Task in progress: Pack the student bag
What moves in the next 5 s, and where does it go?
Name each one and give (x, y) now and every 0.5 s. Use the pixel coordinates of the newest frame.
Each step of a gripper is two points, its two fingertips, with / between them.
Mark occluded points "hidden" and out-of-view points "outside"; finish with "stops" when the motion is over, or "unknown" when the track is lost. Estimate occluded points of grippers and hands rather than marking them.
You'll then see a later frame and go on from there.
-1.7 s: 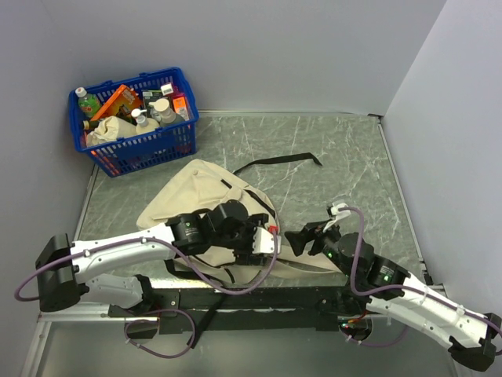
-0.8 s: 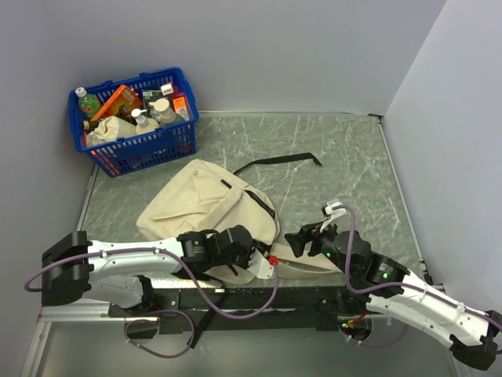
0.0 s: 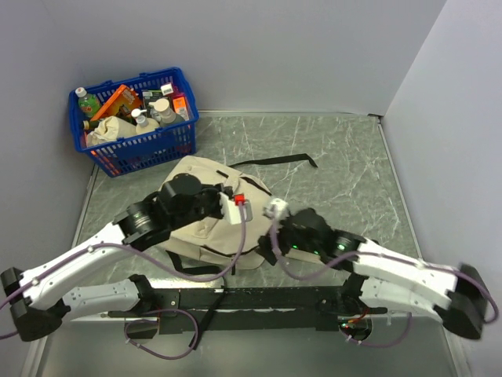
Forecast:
beige backpack: (215, 214) (213, 213) (212, 212) (212, 212) (210, 210) (205, 211) (200, 215) stops
robot's left gripper: (232, 189)/(232, 189) (225, 213)/(226, 224) (263, 229)/(265, 256) (263, 235)/(265, 249) (254, 219)/(254, 219) (217, 225)/(217, 226) (218, 234)/(218, 234) stops
robot's right gripper: (256, 250)/(270, 227) (258, 242)/(272, 219) (287, 212)/(312, 200) (313, 207)/(339, 201) (308, 212)/(333, 203) (255, 250)/(268, 225) (237, 265)/(239, 237) (220, 257)/(224, 228) (212, 263)/(215, 233) (212, 269)/(205, 243) (206, 269)/(202, 243)

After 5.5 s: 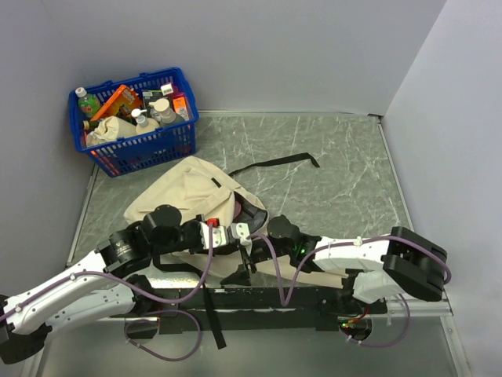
robot's left gripper: (222, 230)/(223, 230) (232, 228)/(232, 229) (233, 228)/(233, 228) (232, 229)/(232, 229) (233, 230)/(233, 231) (232, 231)/(232, 231) (232, 232)/(232, 232) (232, 233)/(232, 233) (220, 211)/(227, 242) (217, 213)/(224, 247) (203, 223)/(211, 255)
robot's right gripper: (220, 283)/(215, 257) (213, 298)/(213, 273) (209, 276)/(217, 250) (208, 271)/(218, 244) (200, 267)/(212, 240) (203, 267)/(205, 259) (198, 265)/(201, 255) (200, 263)/(200, 263) (204, 268)/(204, 268) (212, 254)/(212, 254) (217, 257)/(217, 257)

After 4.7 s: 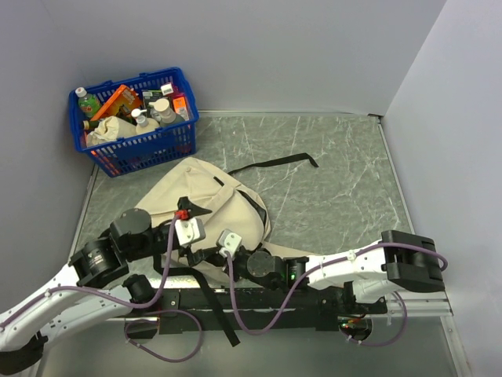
robot's left gripper: (212, 212)/(221, 245) (202, 228)/(206, 258) (209, 242)/(207, 257) (215, 252)/(214, 256) (217, 252)/(217, 253) (219, 246)/(217, 253) (244, 231)/(242, 259) (249, 246)/(250, 254) (252, 249)/(252, 249) (252, 236)/(252, 267) (247, 247)/(247, 251)
robot's right gripper: (213, 255)/(213, 255) (220, 256)/(220, 256) (228, 254)/(228, 254) (234, 254)/(234, 254) (255, 244)/(255, 244) (268, 237)/(268, 237) (264, 242)/(264, 242) (265, 241)/(265, 241) (271, 235)/(271, 235) (271, 230)/(271, 230) (265, 237)/(265, 237)

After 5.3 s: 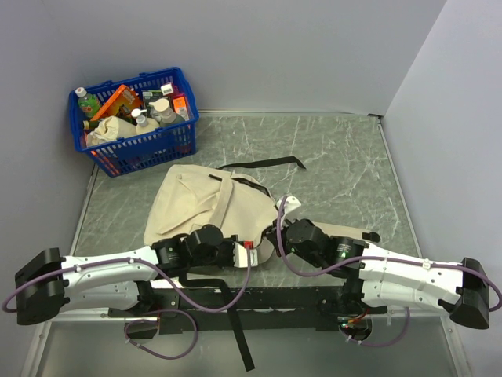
beige backpack: (212, 215) (217, 218) (229, 220) (245, 221) (230, 223) (223, 224) (224, 224) (224, 224) (225, 224) (224, 224) (243, 218)
robot's left gripper: (248, 250)/(248, 251) (255, 258)/(255, 258) (256, 254)/(256, 254) (279, 252)/(279, 252) (237, 261)/(222, 282) (264, 238)/(266, 267) (272, 253)/(272, 253) (272, 256)/(272, 256) (268, 261)/(268, 261) (265, 264)/(265, 264) (278, 253)/(278, 253)
robot's right gripper: (268, 234)/(268, 234) (277, 221)/(277, 221) (290, 212)/(290, 212) (321, 212)/(321, 212) (283, 230)/(283, 230) (278, 236)/(278, 236) (284, 236)/(284, 236) (288, 233)/(288, 233) (300, 222)/(300, 222) (301, 210)/(301, 210) (317, 186)/(317, 186)

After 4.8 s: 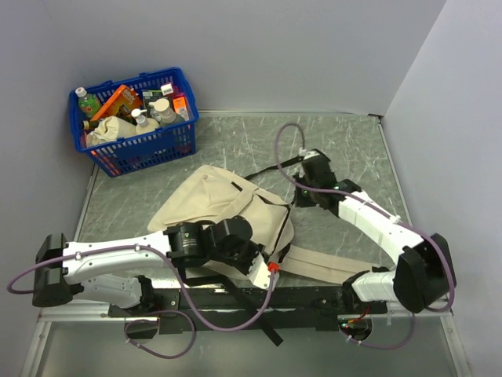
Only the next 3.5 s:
beige backpack: (224, 222) (266, 213) (246, 221) (243, 222) (244, 222) (244, 222) (244, 221) (245, 214)
robot's left gripper: (265, 259)/(265, 259) (297, 253)/(297, 253) (232, 270)/(232, 270) (261, 240)/(257, 270) (275, 252)/(276, 255) (279, 259)/(279, 259) (275, 262)/(275, 262) (284, 246)/(273, 275)
robot's right gripper: (297, 199)/(297, 199) (348, 187)/(348, 187) (302, 220)/(302, 220) (287, 229)/(287, 229) (294, 233)/(294, 233) (302, 225)/(302, 225) (294, 217)/(294, 217) (298, 188)/(298, 188)

